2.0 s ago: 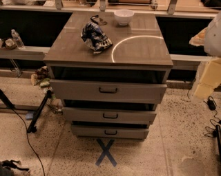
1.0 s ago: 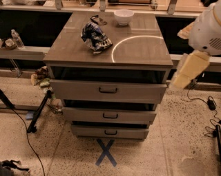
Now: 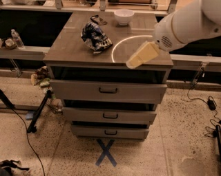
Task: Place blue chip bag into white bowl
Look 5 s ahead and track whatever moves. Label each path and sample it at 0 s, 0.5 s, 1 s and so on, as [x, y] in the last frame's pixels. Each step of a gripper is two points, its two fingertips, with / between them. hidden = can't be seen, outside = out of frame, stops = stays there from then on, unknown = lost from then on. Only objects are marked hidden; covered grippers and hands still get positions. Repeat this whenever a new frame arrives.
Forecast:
blue chip bag: [96, 38] [96, 38] [96, 38] [96, 38] [96, 38] [96, 38] [96, 38] [97, 35] [100, 27] [103, 19] [112, 12]
robot gripper with yellow fingers: [128, 66]/[155, 27] [127, 63]/[154, 26] [123, 60]/[151, 25] [107, 51]/[132, 23] [94, 45]/[116, 22] [90, 45]/[112, 24] [84, 46]/[105, 26] [85, 42]/[102, 25] [91, 32]/[103, 20] [98, 22]/[104, 16] [109, 13]/[113, 10]

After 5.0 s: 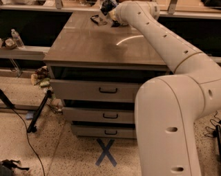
blue chip bag: [112, 12] [114, 12] [120, 7] [125, 3] [124, 3] [125, 4] [125, 5] [125, 6] [124, 8] [121, 18] [121, 18]
robot gripper with yellow fingers: [109, 13]/[113, 10] [111, 13]/[115, 9] [116, 8]/[120, 5] [120, 3]/[125, 0] [119, 3]/[124, 1] [120, 4]/[125, 1] [120, 4]/[125, 2] [119, 5]/[126, 1] [117, 5]/[127, 1] [109, 8]/[134, 0] [108, 9]/[133, 0]

